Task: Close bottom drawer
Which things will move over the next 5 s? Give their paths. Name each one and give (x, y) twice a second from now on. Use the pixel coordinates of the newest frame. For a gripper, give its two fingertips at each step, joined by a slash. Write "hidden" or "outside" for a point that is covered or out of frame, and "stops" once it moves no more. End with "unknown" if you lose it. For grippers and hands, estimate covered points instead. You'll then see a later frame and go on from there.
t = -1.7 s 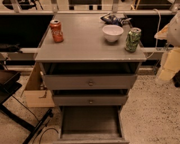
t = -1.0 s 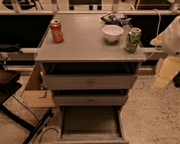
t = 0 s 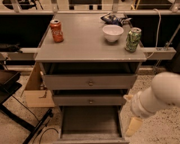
white robot gripper with yellow fingers: (124, 96)/(127, 135) (121, 108)/(122, 142) (118, 116)/(119, 143) (115, 120)/(118, 143) (111, 127)/(114, 143) (109, 134)/(110, 143) (109, 137)/(110, 143) (108, 140)/(109, 143) (107, 143)/(107, 143) (105, 143)/(105, 143) (104, 143)/(104, 143)

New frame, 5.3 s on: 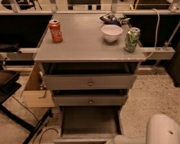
gray wooden drawer: (91, 125) (91, 125) (91, 124) (91, 123) (91, 122) (91, 120) (91, 118) (91, 117) (91, 116) (91, 115) (91, 114)
white robot gripper with yellow fingers: (102, 143)/(102, 143) (100, 143)/(100, 143) (99, 143)/(99, 143) (99, 143)/(99, 143) (98, 141)/(98, 143) (97, 135)/(97, 137) (96, 130)/(96, 132) (95, 128)/(95, 130) (94, 126)/(94, 127) (93, 125)/(93, 126) (93, 123)/(93, 124)

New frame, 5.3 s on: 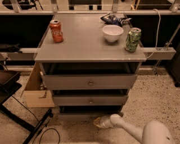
white robot gripper with yellow fingers: (93, 122)/(93, 123) (94, 120)/(93, 126) (94, 118)/(92, 129) (96, 115)/(93, 133) (96, 117)/(93, 131) (94, 122)/(93, 128) (101, 123)/(101, 125) (103, 112)/(103, 114) (106, 106)/(106, 108) (109, 102)/(109, 103) (110, 100)/(110, 101)

